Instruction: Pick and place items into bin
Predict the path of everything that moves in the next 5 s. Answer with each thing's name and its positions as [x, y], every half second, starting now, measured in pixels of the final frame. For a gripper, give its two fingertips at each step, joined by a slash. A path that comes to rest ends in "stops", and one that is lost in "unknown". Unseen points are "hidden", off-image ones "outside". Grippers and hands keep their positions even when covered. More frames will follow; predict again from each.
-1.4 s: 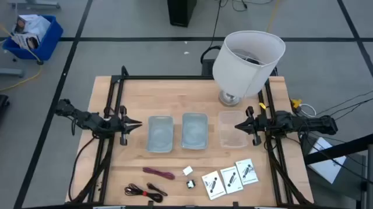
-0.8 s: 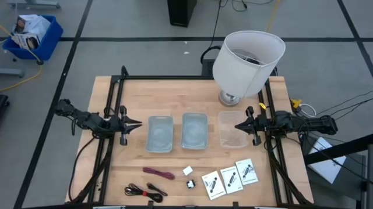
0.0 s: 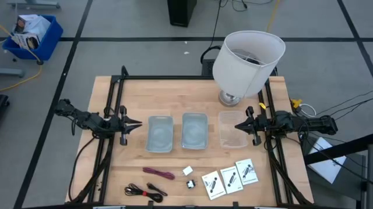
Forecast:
robot's left gripper: [142, 123]/[142, 125] [142, 123]/[142, 125] [142, 123]/[142, 125] [142, 123]/[142, 125] [142, 123]/[142, 125] [142, 123]/[142, 125] [142, 123]/[142, 125] [141, 119]/[141, 121] [146, 129]/[146, 130] [156, 151]/[156, 151] [165, 164]/[163, 170]
robot's right gripper: [234, 127]/[234, 127] [234, 127]/[234, 127] [234, 127]/[234, 127] [234, 127]/[234, 127] [234, 127]/[234, 127] [234, 127]/[234, 127] [234, 127]/[234, 127] [234, 127]/[234, 127] [237, 124]/[237, 124] [236, 113]/[236, 113] [237, 120]/[237, 118]

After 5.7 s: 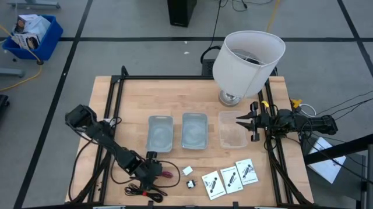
maroon coiled cable: [157, 172] [156, 174] [159, 154] [162, 133] [160, 129] [160, 132] [161, 138] stops
robot's left gripper: [159, 170]/[157, 178] [159, 173]/[158, 178] [165, 168]/[165, 169] [167, 126]/[168, 127] [161, 129]/[161, 129] [161, 130]/[162, 132] [165, 143]/[166, 151] [146, 173]/[145, 181] [143, 185]/[140, 200] [144, 187]/[141, 197] [141, 194]/[141, 196]

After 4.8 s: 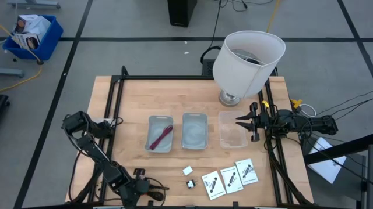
maroon coiled cable: [161, 138] [161, 138] [161, 138] [161, 138] [161, 139] [161, 139] [160, 139] [160, 139] [155, 139] [152, 140] [153, 141]
black cable with red tie: [145, 193] [150, 183] [165, 134] [164, 135] [163, 137] [163, 138] [163, 139] [163, 139] [157, 137] stops
robot's left gripper: [142, 192]/[141, 194] [152, 182]/[152, 184] [166, 137]/[166, 138] [163, 136]/[164, 137] [160, 137]/[161, 139] [160, 138]/[164, 145] [155, 149]/[154, 158] [152, 150]/[152, 156] [154, 151]/[154, 152] [150, 155]/[150, 155] [150, 154]/[150, 155]

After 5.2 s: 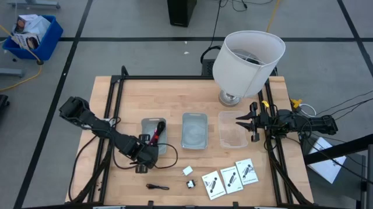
small black cable: [157, 187] [157, 187] [157, 187] [158, 187] [158, 166] [157, 144] [155, 141] stops
robot's left gripper: [149, 153]/[149, 157] [155, 154]/[154, 164] [157, 178]/[155, 187] [155, 183]/[153, 190] [155, 178]/[154, 180] [150, 140]/[151, 142] [149, 141]/[149, 143] [148, 138]/[151, 146] [172, 158]/[172, 160] [170, 161]/[170, 161] [163, 151]/[163, 151]

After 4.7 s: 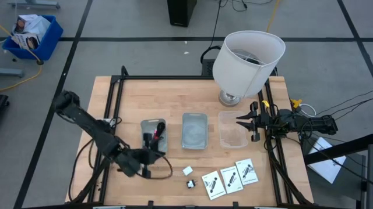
black and white plug adapter: [191, 184] [191, 184] [191, 184] [191, 184] [191, 184] [191, 184] [191, 184] [191, 183] [191, 183] [190, 183] [189, 173]
robot's left gripper: [166, 153]/[166, 153] [160, 144]/[160, 144] [162, 135]/[162, 136] [162, 131]/[162, 132] stops
robot's right gripper: [237, 121]/[236, 118] [236, 121]/[236, 117] [218, 131]/[218, 122] [198, 162]/[195, 153] [192, 179]/[188, 170] [191, 188]/[187, 179] [191, 191]/[187, 183] [192, 188]/[189, 180] [192, 188]/[189, 180] [191, 187]/[189, 182] [188, 177]/[186, 171]

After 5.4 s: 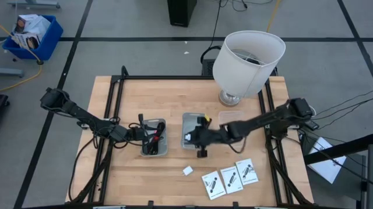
black and white plug adapter: [188, 137] [189, 134] [190, 132] [191, 129] [192, 131] hidden hidden [191, 130] stops
robot's right gripper: [188, 140]/[188, 134] [190, 138]/[190, 133] [190, 139]/[191, 131] [189, 140]/[189, 130] [186, 167]/[182, 155] [187, 177]/[182, 167] [189, 179]/[183, 169] [189, 179]/[184, 169] [190, 180]/[186, 170] [191, 179]/[187, 170] [190, 181]/[187, 176]

